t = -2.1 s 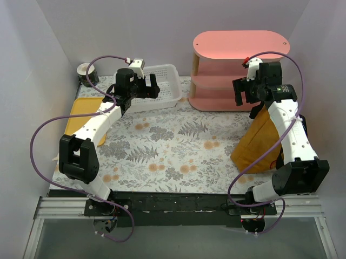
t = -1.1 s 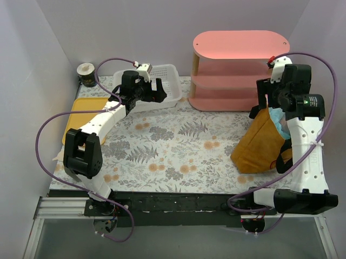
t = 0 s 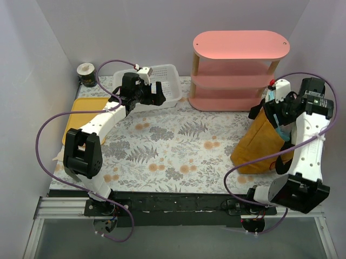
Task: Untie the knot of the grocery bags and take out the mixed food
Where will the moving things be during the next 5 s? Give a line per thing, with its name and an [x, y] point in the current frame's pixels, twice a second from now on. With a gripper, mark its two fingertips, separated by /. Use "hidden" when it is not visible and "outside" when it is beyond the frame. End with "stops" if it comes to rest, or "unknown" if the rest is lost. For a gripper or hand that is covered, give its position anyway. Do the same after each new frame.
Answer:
light blue plastic grocery bag: [278, 120] [271, 112] [271, 112] hidden [279, 83] [249, 81] [193, 121] [181, 145] [181, 147] [181, 147] [175, 145]
robot's left gripper: [150, 97]/[166, 99] [150, 97]/[166, 99] [149, 99]/[165, 101] [149, 99]/[165, 102] [150, 101]/[166, 103] [143, 91]/[160, 92] [122, 98]/[141, 99] [129, 106]/[146, 107] [131, 126]/[143, 138] [148, 131]/[157, 145] [143, 108]/[157, 118]
robot's right gripper: [266, 124]/[280, 117] [260, 118]/[276, 110] [255, 115]/[272, 109] [266, 122]/[266, 122] [297, 64]/[297, 64] [235, 33]/[235, 33] [183, 99]/[183, 99] [178, 111]/[184, 100] [185, 119]/[190, 112] [187, 122]/[193, 116] [194, 133]/[201, 127]

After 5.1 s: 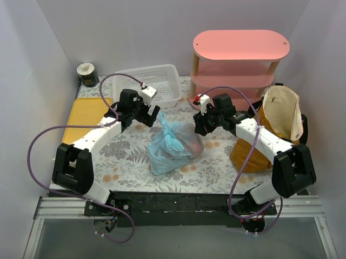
light blue plastic grocery bag: [175, 145] [175, 145] [174, 139] [174, 140] [174, 139] [175, 138] [176, 138] [175, 138] [174, 137] [174, 136] [176, 133]
robot's left gripper: [141, 109]/[156, 119] [138, 131]/[149, 145] [144, 116]/[155, 128] [148, 116]/[158, 129] [158, 128]/[159, 128] [145, 125]/[150, 130] [165, 109]/[172, 117] [162, 117]/[163, 118] [160, 114]/[161, 115] [155, 113]/[156, 114] [143, 110]/[149, 114]
robot's right gripper: [195, 131]/[202, 125] [197, 133]/[203, 127] [196, 132]/[201, 125] [185, 121]/[189, 113] [180, 123]/[180, 123] [200, 121]/[204, 116] [182, 117]/[186, 110] [195, 119]/[195, 119] [177, 114]/[183, 106] [185, 114]/[185, 114] [196, 114]/[202, 107]

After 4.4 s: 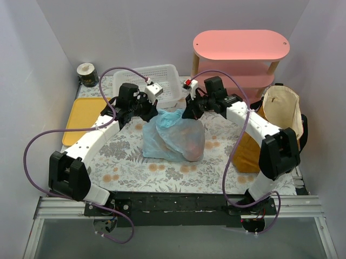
light blue plastic grocery bag: [174, 137] [176, 133] [178, 131] [178, 131] [178, 131] [178, 131] [176, 131] [177, 129] [175, 125] [172, 122] [167, 120]
robot's left gripper: [157, 113]/[158, 113] [144, 114]/[146, 116] [143, 89]/[158, 99] [142, 92]/[157, 100] [142, 94]/[157, 102] [144, 93]/[159, 101] [160, 88]/[174, 94] [164, 90]/[164, 91] [157, 86]/[157, 86] [134, 78]/[135, 79] [121, 117]/[136, 130]
robot's right gripper: [183, 116]/[183, 116] [197, 114]/[202, 109] [182, 101]/[186, 90] [178, 116]/[179, 104] [180, 118]/[180, 106] [179, 113]/[179, 113] [187, 93]/[187, 93] [192, 98]/[192, 98] [195, 94]/[195, 94] [191, 74]/[191, 74] [195, 116]/[195, 116]

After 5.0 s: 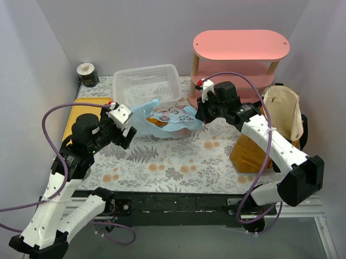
light blue plastic grocery bag: [167, 120] [168, 121] [169, 121] [165, 127] [159, 137] [157, 141] [157, 138] [156, 142] [156, 145] [156, 145] [155, 142]
robot's left gripper: [121, 117]/[137, 130] [155, 75]/[168, 91] [166, 107]/[175, 120] [156, 105]/[157, 106] [153, 103]/[154, 103] [152, 107]/[153, 108] [153, 115]/[154, 115] [154, 115]/[155, 116] [155, 116]/[156, 117] [154, 125]/[155, 126] [145, 121]/[153, 127]
robot's right gripper: [196, 116]/[196, 116] [198, 99]/[198, 99] [196, 95]/[196, 95] [182, 76]/[193, 60] [159, 126]/[159, 124] [153, 147]/[153, 147] [141, 177]/[137, 164] [148, 147]/[148, 132] [165, 147]/[165, 147] [177, 158]/[177, 158] [155, 141]/[155, 141]

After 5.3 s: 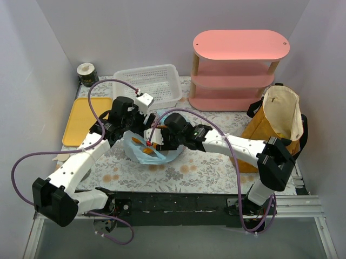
braided golden bread: [151, 147] hidden hidden [170, 127] [180, 112] [181, 111] [175, 108] [131, 76] [102, 99] [90, 108] [85, 114]
robot's left gripper: [137, 118]/[150, 127] [134, 119]/[149, 127] [136, 119]/[150, 127] [137, 117]/[153, 127] [155, 80]/[169, 93] [166, 102]/[172, 108] [169, 107]/[170, 108] [115, 69]/[116, 69] [95, 99]/[97, 99] [83, 109]/[84, 109] [83, 114]/[84, 114]
robot's right gripper: [163, 145]/[163, 136] [168, 140]/[168, 138] [171, 130]/[171, 130] [179, 119]/[179, 119] [182, 111]/[182, 111] [179, 106]/[179, 106] [177, 107]/[178, 103] [185, 102]/[197, 84] [184, 118]/[195, 99] [184, 122]/[193, 103] [180, 128]/[187, 108]

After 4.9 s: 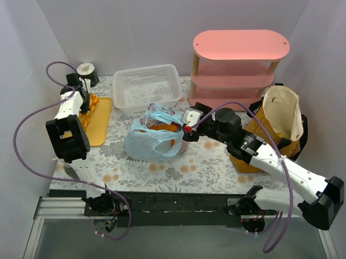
light blue plastic grocery bag: [156, 134] [157, 134] [157, 133] [157, 133] [157, 133] [156, 134] [156, 135] [158, 139] [161, 143] [160, 140] [159, 139]
braided golden bread: [86, 113] [82, 118] [80, 121] [79, 122] hidden hidden [79, 122] stops
robot's left gripper: [82, 113]/[83, 113] [77, 120]/[78, 120] [74, 121]/[75, 121] [75, 109]/[87, 109] [140, 86]/[153, 97] [141, 108]/[154, 118] [151, 118]/[160, 133] [150, 143]/[151, 144] [144, 162]/[144, 162] [137, 156]/[138, 157] [138, 152]/[139, 153]
robot's right gripper: [182, 127]/[189, 108] [180, 126]/[184, 107] [179, 120]/[183, 101] [176, 108]/[184, 89] [174, 103]/[184, 85] [176, 136]/[178, 128] [158, 130]/[160, 126] [165, 137]/[165, 136] [178, 147]/[178, 146] [152, 135]/[153, 131] [160, 141]/[161, 132]

